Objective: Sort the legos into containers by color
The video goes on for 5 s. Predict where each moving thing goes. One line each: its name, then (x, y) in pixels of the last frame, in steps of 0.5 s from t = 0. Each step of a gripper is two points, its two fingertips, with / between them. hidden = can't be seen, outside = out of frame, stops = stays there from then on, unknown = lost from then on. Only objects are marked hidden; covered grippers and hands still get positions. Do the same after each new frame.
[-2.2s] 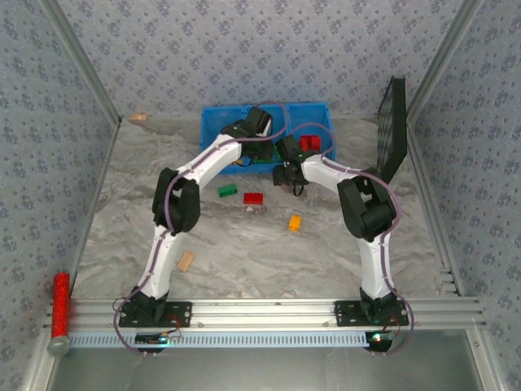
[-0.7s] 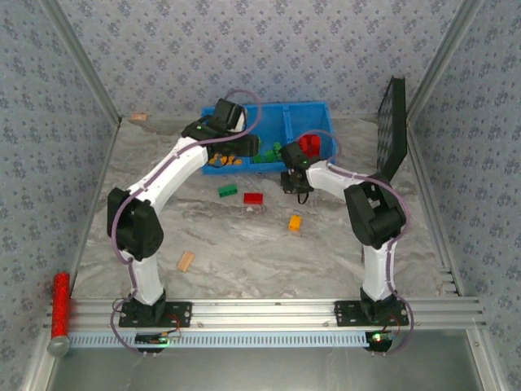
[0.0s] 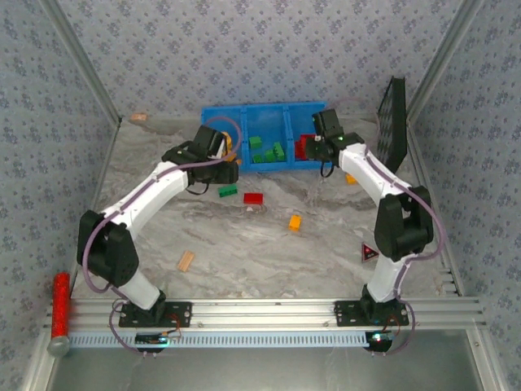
yellow lego brick: (295, 222) (295, 222) hidden hidden (295, 222) hidden hidden hidden hidden hidden (236, 144)
robot's left gripper: (214, 174)/(233, 174) (250, 202)/(269, 206) (284, 215)/(302, 223) (284, 220)/(301, 228) (292, 222)/(299, 225) (279, 224)/(286, 228) (247, 164)/(256, 165) (229, 145)/(238, 145) (225, 146)/(232, 146) (219, 150)/(233, 149) (211, 144)/(227, 143)
robot's right gripper: (311, 151)/(317, 152) (310, 144)/(315, 144) (309, 147)/(319, 148) (309, 144)/(321, 146) (316, 142)/(329, 144) (317, 142)/(336, 145) (303, 163)/(322, 160) (262, 219)/(269, 199) (247, 217)/(249, 196) (247, 210)/(249, 190) (252, 208)/(253, 193)

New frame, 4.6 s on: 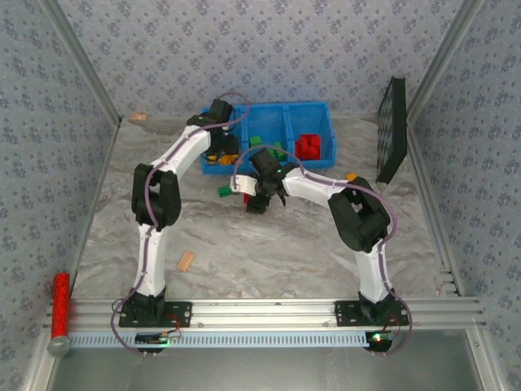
long red lego brick: (253, 198) (252, 200) (274, 195) (298, 153) (309, 140) (311, 143) stops
robot's left gripper: (218, 151)/(232, 150) (208, 142)/(224, 140) (192, 154)/(210, 152) (195, 173)/(212, 170) (214, 180)/(233, 178) (266, 173)/(287, 175) (330, 182)/(350, 186) (317, 178)/(337, 180) (251, 167)/(272, 166) (237, 164)/(258, 163) (211, 148)/(235, 145)
robot's right gripper: (248, 207)/(250, 188) (252, 206)/(253, 196) (275, 197)/(277, 193) (307, 140)/(312, 137) (306, 141)/(316, 135) (312, 124)/(335, 114) (363, 134)/(395, 145) (360, 170)/(387, 182) (347, 159)/(367, 170) (343, 159)/(367, 165) (347, 177)/(365, 178)

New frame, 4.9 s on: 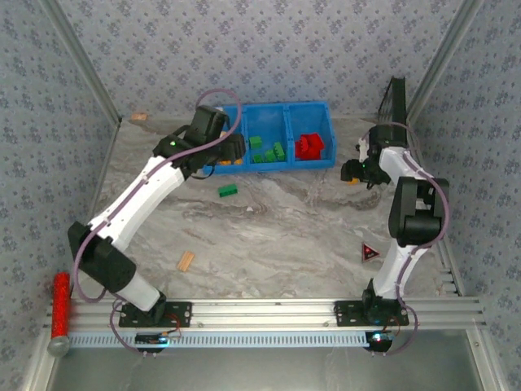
square yellow lego brick: (351, 178) (351, 178) (349, 180) (310, 166) (273, 159) (244, 158) (242, 164) (241, 165) (237, 165) hidden hidden
robot's left gripper: (216, 148)/(238, 145) (203, 152)/(227, 148) (204, 152)/(228, 150) (205, 159)/(229, 170) (222, 149)/(242, 175) (227, 143)/(248, 173) (233, 143)/(251, 171) (240, 154)/(250, 170) (242, 161)/(247, 170) (221, 132)/(229, 138) (223, 127)/(231, 130)
robot's right gripper: (346, 178)/(364, 180) (346, 178)/(360, 178) (347, 180)/(355, 180) (312, 164)/(319, 166) (263, 153)/(267, 154) (246, 158)/(249, 159) (239, 165)/(242, 166) (238, 166)/(241, 166) (239, 167)/(244, 168) (262, 182)/(276, 181) (244, 228)/(254, 209)

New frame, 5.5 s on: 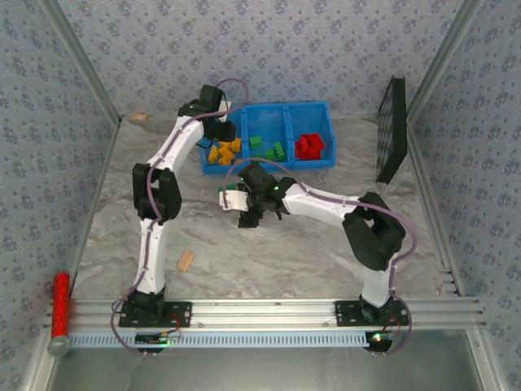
long green lego brick: (228, 191) hidden (228, 191) (228, 191) (232, 185) (262, 147) (274, 130) (265, 142) stops
robot's left gripper: (223, 136)/(231, 137) (219, 139)/(233, 139) (215, 129)/(231, 130) (187, 126)/(208, 129) (142, 132)/(169, 134) (116, 160)/(147, 158) (125, 168)/(154, 165) (140, 185)/(167, 181) (134, 175)/(164, 169) (135, 202)/(163, 195) (145, 192)/(173, 188)
robot's right gripper: (239, 220)/(239, 197) (229, 205)/(227, 183) (228, 207)/(225, 186) (227, 198)/(226, 179) (225, 195)/(225, 189) (250, 170)/(252, 166) (272, 125)/(275, 122) (264, 139)/(267, 135) (263, 146)/(274, 130) (278, 155)/(301, 135) (344, 196)/(372, 195)

